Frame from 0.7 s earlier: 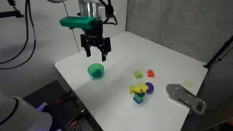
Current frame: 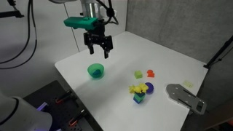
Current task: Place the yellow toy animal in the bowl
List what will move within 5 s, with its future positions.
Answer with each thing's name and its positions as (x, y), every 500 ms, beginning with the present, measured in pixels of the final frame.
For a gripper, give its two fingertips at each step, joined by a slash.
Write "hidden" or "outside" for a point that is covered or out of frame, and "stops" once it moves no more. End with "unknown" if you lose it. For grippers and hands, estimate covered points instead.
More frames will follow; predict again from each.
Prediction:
yellow toy animal: (141, 88) (141, 88) (141, 88) (141, 88) (141, 88) (141, 88) (141, 88) (141, 88) (141, 88) (138, 83) (127, 73)
gripper: (106, 59)/(93, 55) (116, 57)/(105, 52) (131, 63)/(122, 56) (146, 76)/(138, 67) (148, 86)/(140, 77) (144, 92)/(137, 82) (143, 93)/(136, 84) (141, 93)/(134, 84) (139, 93)/(134, 87) (136, 89)/(133, 85) (127, 75)/(124, 72)

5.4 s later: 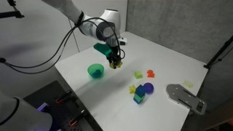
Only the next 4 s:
yellow toy animal: (116, 64) (104, 60) (100, 60) (99, 60) (96, 63) (94, 67) (95, 70) stops
gripper: (115, 68)/(111, 66) (103, 64)/(100, 62) (101, 64)/(97, 62) (100, 64)/(96, 62) (96, 65)/(92, 63) (93, 68)/(87, 65) (98, 65)/(90, 61) (110, 65)/(102, 61) (112, 57)/(104, 52)

